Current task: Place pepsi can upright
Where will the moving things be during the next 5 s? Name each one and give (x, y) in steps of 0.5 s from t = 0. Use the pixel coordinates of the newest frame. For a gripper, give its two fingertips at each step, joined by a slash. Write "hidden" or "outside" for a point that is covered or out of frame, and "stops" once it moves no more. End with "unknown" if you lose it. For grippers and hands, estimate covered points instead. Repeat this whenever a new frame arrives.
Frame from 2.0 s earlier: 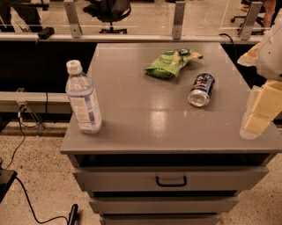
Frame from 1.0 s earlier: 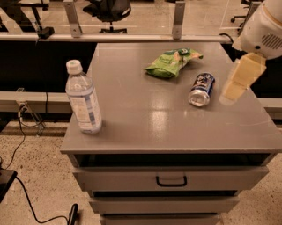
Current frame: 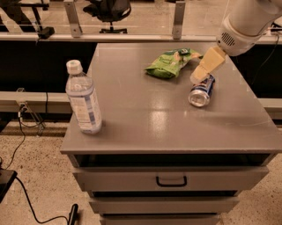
blue pepsi can: (202, 90) (202, 90) (202, 90) (202, 90) (202, 90) (202, 90) (202, 90) (202, 90) (202, 90) (203, 90) (209, 86)
robot gripper: (194, 81)/(239, 54) (188, 81)/(241, 65) (184, 80)/(241, 70) (181, 79)/(239, 72) (178, 79)/(237, 74) (176, 77)/(233, 78) (176, 77)/(234, 82) (180, 80)/(235, 87) (182, 85)/(229, 91) (188, 89)/(220, 93) (194, 86)/(219, 86)

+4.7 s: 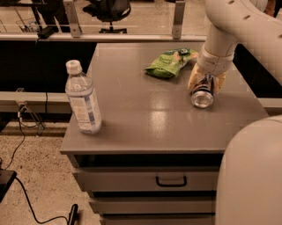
blue pepsi can: (204, 90) (212, 84) (219, 78) (225, 74) (226, 73) (227, 72) (232, 69) (236, 67) (234, 66) stops
robot gripper: (189, 91)/(217, 93) (197, 83)/(220, 83) (204, 75)/(223, 72) (210, 69)/(225, 64) (212, 67)/(225, 63) (215, 66)/(225, 61) (221, 62)/(229, 60) (226, 59)/(233, 58) (224, 58)/(232, 57) (225, 61)/(232, 56) (226, 63)/(232, 56)

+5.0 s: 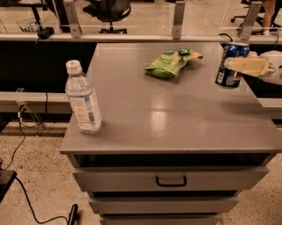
blue pepsi can: (232, 65) (232, 65) (233, 65) (231, 64) (229, 65) (230, 71) (230, 76) (229, 82) (228, 89) (228, 90) (227, 91)
robot gripper: (226, 63)/(232, 56) (225, 65)/(232, 55) (225, 67)/(232, 54) (223, 68)/(230, 53) (220, 69)/(228, 53) (222, 76)/(229, 59) (222, 83)/(229, 63) (221, 89)/(228, 68) (220, 94)/(226, 74) (220, 98)/(226, 76) (229, 107)/(228, 71)

